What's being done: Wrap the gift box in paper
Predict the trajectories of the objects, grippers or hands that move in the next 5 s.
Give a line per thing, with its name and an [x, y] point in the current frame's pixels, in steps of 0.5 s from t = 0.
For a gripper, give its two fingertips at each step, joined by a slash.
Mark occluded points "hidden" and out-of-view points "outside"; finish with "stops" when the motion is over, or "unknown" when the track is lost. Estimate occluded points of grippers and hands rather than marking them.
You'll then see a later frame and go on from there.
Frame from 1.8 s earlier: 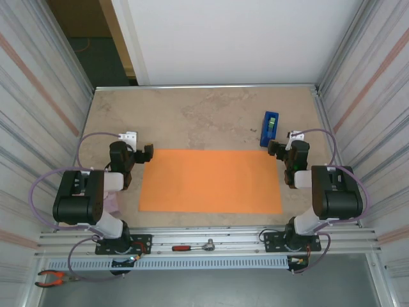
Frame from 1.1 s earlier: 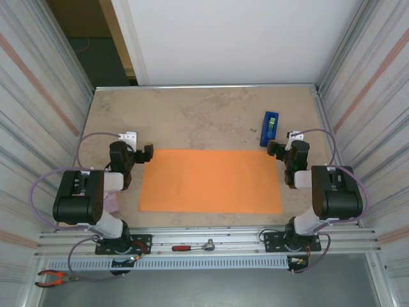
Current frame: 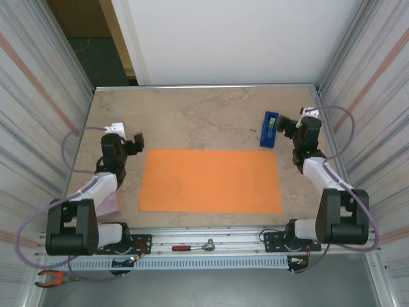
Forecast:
pink marbled gift box: [98, 198] [98, 198] [98, 198] [102, 179] [128, 119] [177, 116] [190, 117] [194, 119] [195, 119] [198, 121] [203, 130]
robot's left gripper: [112, 136]/[134, 132] [94, 169]/[112, 152] [97, 187]/[112, 168] [96, 163]/[112, 147] [122, 108]/[140, 99] [177, 101]/[195, 97] [189, 105]/[206, 102] [165, 125]/[175, 117] [174, 126]/[182, 118] [180, 123]/[187, 117] [187, 125]/[195, 121]
robot's right gripper: [287, 117]/[309, 123] [297, 119]/[312, 135] [269, 122]/[285, 135] [269, 125]/[286, 137] [269, 135]/[286, 147] [265, 142]/[281, 154] [245, 131]/[262, 141] [218, 107]/[231, 114] [203, 106]/[214, 114] [205, 111]/[212, 116] [214, 121]/[221, 126]

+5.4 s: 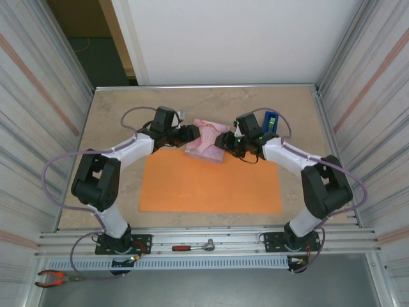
pink marbled gift box: [208, 141] [209, 160] [211, 175] [211, 174] [202, 167] [186, 156] [185, 154] [185, 154] [186, 154] stops
orange wrapping paper: [210, 181] [210, 181] [210, 181] [210, 181] [201, 174] [187, 163] stops
robot's left gripper: [192, 137]/[200, 133] [193, 166]/[203, 163] [186, 166]/[196, 161] [176, 164]/[185, 157] [165, 157]/[173, 148] [148, 153]/[156, 144] [148, 148]/[157, 139] [162, 152]/[173, 146] [167, 157]/[176, 152] [169, 154]/[178, 149] [170, 153]/[178, 149]
robot's right gripper: [216, 143]/[225, 148] [218, 170]/[228, 174] [220, 164]/[236, 172] [240, 169]/[247, 172] [234, 167]/[234, 167] [218, 150]/[218, 150] [216, 137]/[227, 142] [199, 143]/[214, 148] [198, 150]/[208, 154] stops

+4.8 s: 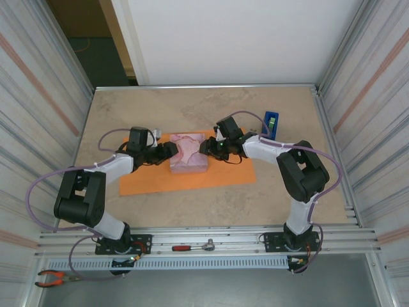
orange wrapping paper: [186, 161] [186, 161] [186, 161] [186, 161] [186, 161] [186, 161] [186, 161] [186, 161] [186, 161] [184, 160] [176, 160]
robot's left gripper: [170, 153]/[178, 149] [170, 156]/[179, 151] [170, 156]/[179, 151] [162, 149]/[174, 143] [157, 146]/[173, 140] [155, 146]/[172, 140] [155, 146]/[172, 140] [155, 147]/[171, 140] [157, 147]/[174, 141] [157, 146]/[174, 140] [163, 137]/[179, 130]
robot's right gripper: [201, 150]/[208, 153] [201, 151]/[208, 154] [201, 151]/[209, 154] [227, 148]/[242, 155] [251, 167]/[266, 174] [246, 170]/[260, 176] [243, 171]/[256, 177] [234, 168]/[247, 174] [237, 149]/[248, 156] [240, 158]/[249, 164] [231, 154]/[231, 155]

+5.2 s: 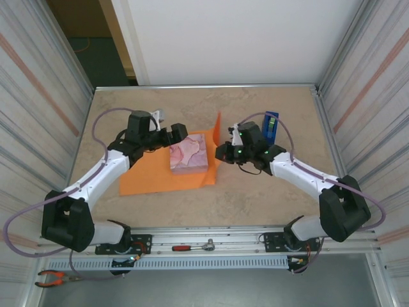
pink marbled gift box: [189, 153] [189, 153] [189, 153] [188, 153] [188, 153] [188, 153] [189, 153] [194, 154] [208, 159] stops
orange wrapping paper: [173, 160] [169, 159] [170, 159] [169, 159] [169, 159] [169, 159] [169, 159] [174, 160] [187, 164] stops
robot's left gripper: [169, 135]/[186, 129] [180, 137]/[197, 132] [193, 138]/[197, 137] [187, 139]/[187, 139] [183, 143]/[183, 143] [166, 141]/[179, 137] [166, 149]/[183, 145] [176, 153]/[187, 151] [190, 159]/[199, 156] [190, 157]/[198, 154] [183, 155]/[195, 151]
robot's right gripper: [215, 153]/[216, 153] [202, 161]/[203, 161] [200, 160]/[200, 160] [207, 148]/[215, 151] [195, 149]/[198, 150] [193, 153]/[195, 154] [193, 153]/[194, 154] [199, 149]/[201, 150] [219, 148]/[220, 148] [213, 158]/[213, 158] [211, 158]/[211, 158]

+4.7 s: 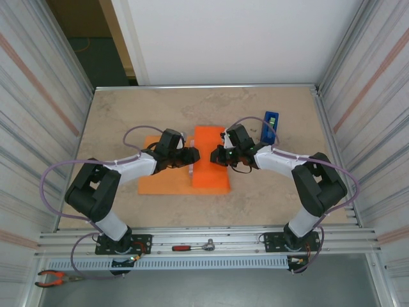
robot's left gripper: [190, 156]/[198, 154] [180, 150]/[193, 146] [187, 154]/[201, 151] stops
robot's right gripper: [211, 158]/[211, 158] [211, 158]/[211, 158] [211, 158]/[211, 158] [213, 152]/[215, 152] [254, 121]/[264, 127] [279, 128]/[284, 135] [274, 128]/[278, 135] [272, 129]/[275, 134] [273, 130]/[274, 133] [272, 127]/[272, 128] [272, 130]/[272, 130]

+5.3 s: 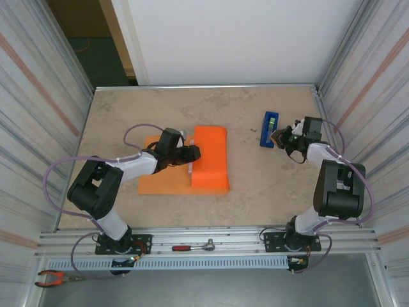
robot's right gripper: [272, 136]/[272, 136] [272, 143]/[272, 144] [270, 143]/[270, 143] [266, 145]/[268, 150] [272, 142]/[274, 146] [271, 142]/[272, 144] [274, 141]/[275, 143] [276, 138]/[277, 139] [277, 138]/[278, 139] [276, 148]/[276, 149] [268, 150]/[269, 151]

